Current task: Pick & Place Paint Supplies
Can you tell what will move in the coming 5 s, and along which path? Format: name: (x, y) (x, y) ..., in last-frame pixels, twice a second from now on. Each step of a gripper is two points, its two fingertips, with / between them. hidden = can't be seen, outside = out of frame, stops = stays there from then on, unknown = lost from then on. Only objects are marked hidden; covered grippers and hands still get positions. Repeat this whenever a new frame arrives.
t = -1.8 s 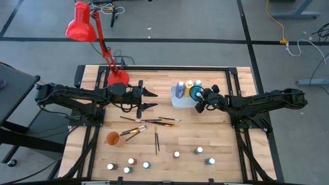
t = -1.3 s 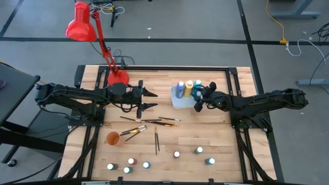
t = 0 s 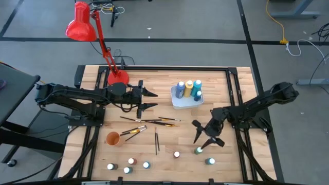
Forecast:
small green paint bottle: (198, 151) (198, 151) (198, 151) (197, 145) (194, 135) (197, 100) stops
robot's right gripper: (201, 150)/(194, 144) (202, 156)/(195, 152) (201, 156)/(194, 152) (199, 154)/(195, 152) (196, 135)/(193, 131) (194, 97)/(195, 94) (196, 94)/(199, 91) (197, 95)/(200, 92) (195, 95)/(199, 91) (185, 100)/(188, 94) (187, 125)/(185, 117)

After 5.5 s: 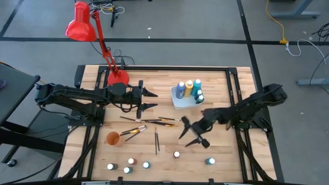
small brown paint bottle: (176, 155) (176, 155) (176, 155) (177, 155) (177, 154) (183, 124) (192, 95) (195, 93) (194, 94) stops
robot's left gripper: (158, 96)/(158, 104) (158, 104)/(156, 112) stops
robot's right gripper: (185, 148)/(179, 140) (178, 157)/(172, 152) (179, 159)/(173, 154) (178, 159)/(174, 156) (178, 157)/(175, 155) (179, 126)/(178, 122) (192, 93)/(195, 90) (193, 92)/(196, 89) (193, 91)/(196, 88) (192, 91)/(196, 87) (188, 99)/(189, 93)

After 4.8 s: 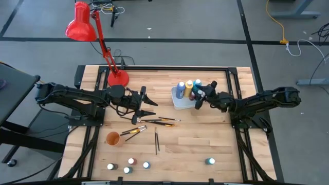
robot's right gripper: (191, 90)/(194, 85) (196, 128)/(192, 122) (214, 149)/(208, 146) (216, 164)/(210, 162) (205, 162)/(201, 159) (202, 156)/(197, 151) (206, 149)/(200, 144) (196, 141)/(191, 135) (210, 161)/(203, 155) (216, 172)/(210, 168) (214, 168)/(208, 163)

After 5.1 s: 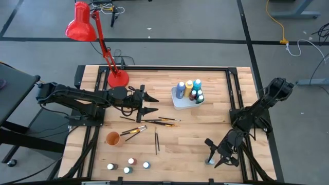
small teal paint bottle: (210, 161) (209, 161) (207, 161) (188, 118) (193, 101) stops
robot's left gripper: (159, 101)/(158, 109) (159, 101)/(159, 108) (159, 101)/(159, 109) (159, 101)/(158, 109) (159, 101)/(159, 109) (159, 101)/(159, 109) (159, 101)/(159, 109) (159, 101)/(159, 110) (158, 119)/(155, 127) (160, 145)/(155, 153) (154, 163)/(148, 169)
robot's right gripper: (214, 168)/(208, 163) (212, 169)/(206, 164) (207, 167)/(204, 163) (188, 118)/(189, 114) (191, 97)/(194, 94) (191, 96)/(193, 94) (190, 94)/(194, 92) (182, 98)/(184, 93) (180, 108)/(181, 102) stops

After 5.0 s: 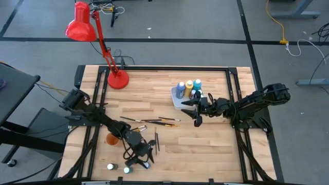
small blue paint bottle: (147, 165) (147, 165) (155, 159) (172, 136) (174, 105) (174, 92) stops
robot's left gripper: (154, 163)/(148, 169) (152, 163)/(146, 169) (156, 159)/(153, 163) (174, 133)/(173, 138) (178, 96)/(178, 101) (175, 89)/(176, 94) (173, 87)/(174, 91) (172, 86)/(173, 90) (171, 84)/(173, 90) (174, 81)/(176, 88) (173, 87)/(174, 87)

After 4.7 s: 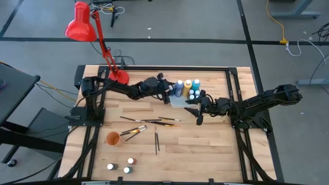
robot's left gripper: (174, 84)/(176, 89) (173, 87)/(173, 87) (171, 87)/(171, 87) (171, 87)/(171, 87) (171, 88)/(171, 88) (171, 88)/(171, 88) (172, 86)/(172, 87) (161, 92)/(161, 97) (145, 132)/(142, 137) (135, 155)/(130, 159) (140, 151)/(136, 157)

